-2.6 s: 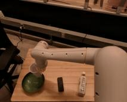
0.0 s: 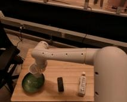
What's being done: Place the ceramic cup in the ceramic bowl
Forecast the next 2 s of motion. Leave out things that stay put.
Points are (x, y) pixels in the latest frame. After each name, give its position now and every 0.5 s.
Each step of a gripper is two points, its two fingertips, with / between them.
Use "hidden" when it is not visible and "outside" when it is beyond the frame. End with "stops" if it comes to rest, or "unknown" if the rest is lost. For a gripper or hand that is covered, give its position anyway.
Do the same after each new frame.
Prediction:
white ceramic cup: (36, 70) (35, 71) (35, 71) (35, 74) (33, 77)
robot's right gripper: (42, 72)/(40, 72) (43, 73)/(39, 73) (48, 72)/(34, 73) (46, 72)/(35, 73) (45, 72)/(37, 72)

